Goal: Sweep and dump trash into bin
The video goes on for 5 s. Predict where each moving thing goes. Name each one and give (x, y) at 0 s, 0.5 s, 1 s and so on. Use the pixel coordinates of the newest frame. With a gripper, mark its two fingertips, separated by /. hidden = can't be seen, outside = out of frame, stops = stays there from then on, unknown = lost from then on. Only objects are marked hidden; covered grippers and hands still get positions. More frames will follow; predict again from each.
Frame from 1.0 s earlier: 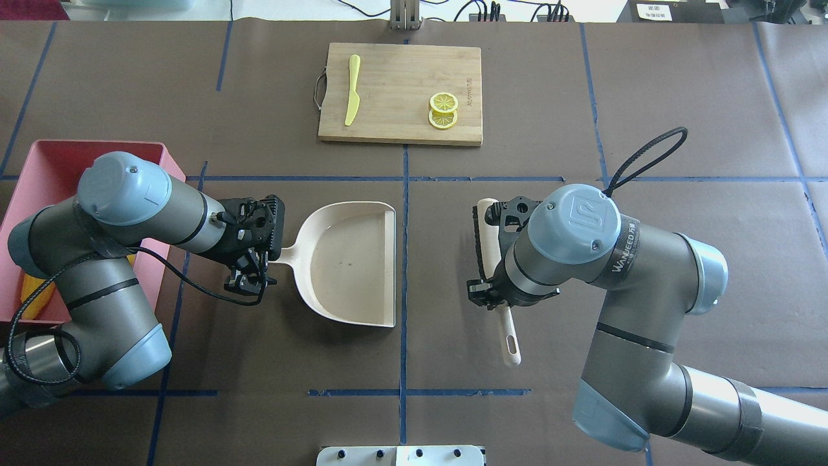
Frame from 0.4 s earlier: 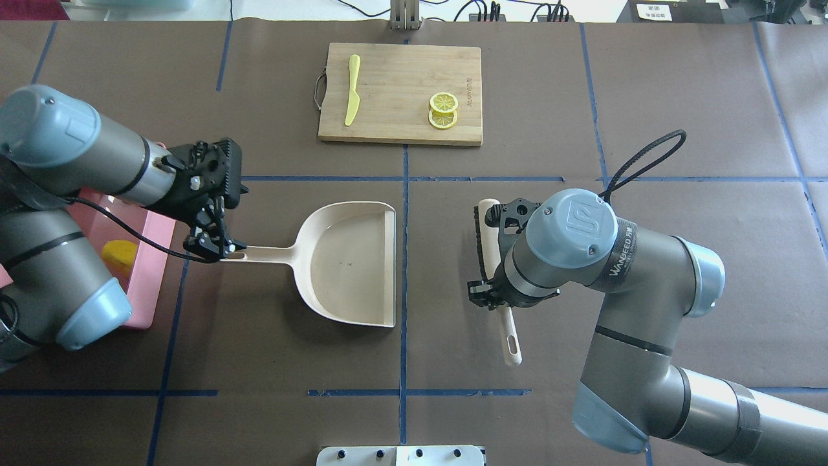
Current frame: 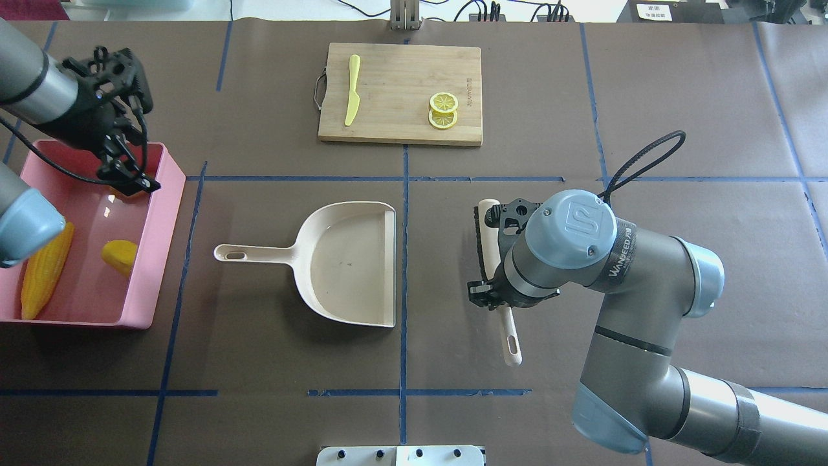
beige hand brush with black bristles: (495, 274) (503, 266) (562, 258) (654, 262) (730, 274) (760, 281) stops
robot's left gripper: (138, 144)/(151, 186) outside outside outside outside outside outside outside outside stops
robot's right gripper: (490, 306)/(504, 305) (495, 298)/(510, 297) (553, 292)/(567, 290) (658, 291)/(671, 287) (741, 312)/(755, 309) (765, 314)/(779, 312) (758, 309)/(789, 306) (793, 285)/outside outside outside outside

